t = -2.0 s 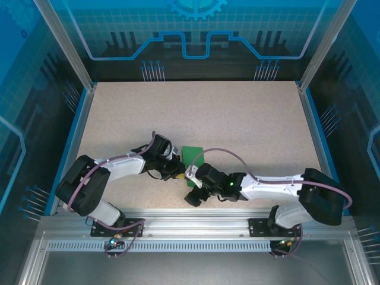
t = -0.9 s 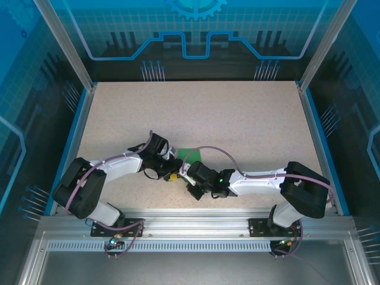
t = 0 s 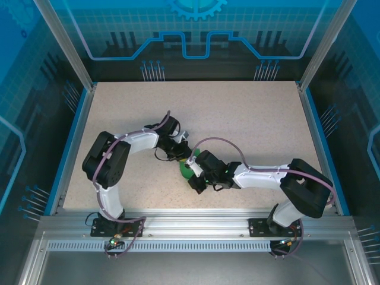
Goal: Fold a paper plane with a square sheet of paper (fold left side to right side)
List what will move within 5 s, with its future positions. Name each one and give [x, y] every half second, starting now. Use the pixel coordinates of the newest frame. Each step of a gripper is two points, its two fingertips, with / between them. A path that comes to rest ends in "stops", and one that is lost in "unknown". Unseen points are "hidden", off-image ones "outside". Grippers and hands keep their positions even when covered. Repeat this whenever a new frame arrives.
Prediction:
robot's left gripper: [191, 160]/[192, 159] [194, 164]/[194, 164] [195, 164]/[195, 164] [195, 164]/[195, 164] [196, 164]/[196, 164] [196, 164]/[196, 164] [195, 161]/[198, 160] [185, 154]/[186, 154] [190, 170]/[190, 170] [192, 174]/[192, 174] [191, 174]/[192, 174]
robot's right gripper: [190, 182]/[190, 182] [194, 178]/[194, 178] [198, 176]/[198, 176] stops

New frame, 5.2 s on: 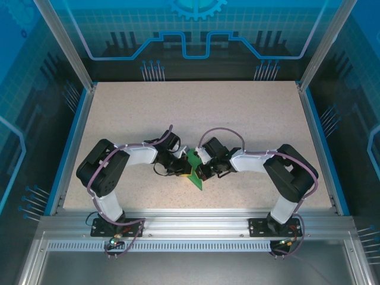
robot's right gripper: [198, 175]/[198, 175] [198, 174]/[198, 174] [201, 171]/[205, 169] [197, 182]/[198, 182] [192, 182]/[192, 182] [194, 184]/[195, 184] [196, 186]/[196, 186] [199, 188]/[199, 188] [202, 190]/[203, 190] [205, 191]/[206, 191] [199, 184]/[199, 184]

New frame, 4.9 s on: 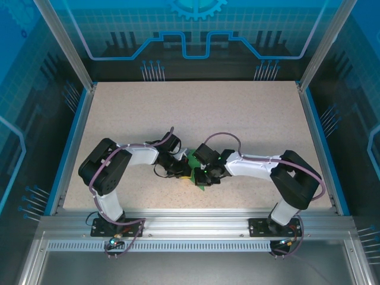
robot's left gripper: [191, 177]/[191, 177] [189, 176]/[191, 176] [191, 177]/[192, 177] [193, 182]/[193, 182] [192, 181]/[192, 181] [189, 178]/[189, 178] [185, 174]/[185, 174] [179, 169]/[179, 169] [171, 161]/[174, 160] [165, 169]/[174, 165] [175, 173]/[183, 168]
robot's right gripper: [198, 183]/[199, 184] [200, 186]/[201, 186] [200, 186]/[200, 186] [200, 186]/[200, 186] [200, 186]/[200, 186] [200, 186]/[200, 186] [201, 186]/[201, 186] [200, 186]/[200, 186] [199, 185]/[200, 185] [198, 169]/[208, 167] [200, 171]/[207, 168]

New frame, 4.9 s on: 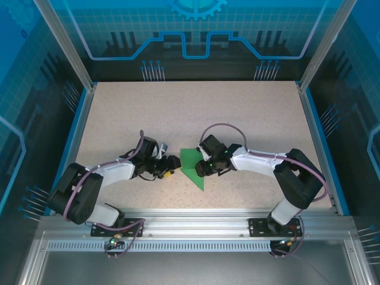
robot's left gripper: [173, 172]/[182, 167] [182, 172]/[189, 168] [187, 169]/[191, 167] [188, 167]/[190, 165] [188, 166]/[190, 164] [188, 165]/[190, 164] [188, 165]/[190, 164] [185, 164]/[190, 161] [176, 158]/[183, 153] [183, 171]/[189, 168] [188, 170]/[194, 167]
robot's right gripper: [199, 171]/[207, 168] [202, 170]/[208, 167] [207, 169]/[216, 165] [196, 184]/[203, 180] [192, 181]/[198, 177] [194, 180]/[200, 177] [196, 180]/[200, 177] [201, 183]/[202, 182] stops

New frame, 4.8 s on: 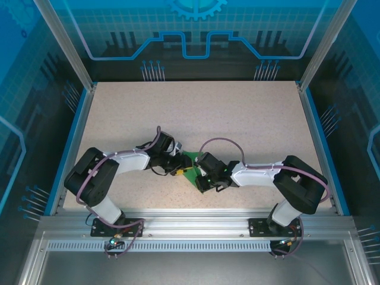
robot's right gripper: [199, 184]/[200, 184] [198, 184]/[199, 184] [196, 184]/[200, 183] [202, 174]/[209, 173] [197, 181]/[204, 179] [194, 179]/[199, 178] stops

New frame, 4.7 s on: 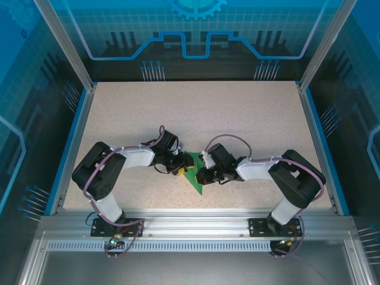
robot's right gripper: [197, 180]/[197, 180] [197, 179]/[197, 179] [196, 179]/[198, 178] [200, 168]/[204, 168] [199, 169]/[202, 169] [198, 169]/[200, 169] [200, 170]/[201, 171] [202, 171]/[203, 171] stops

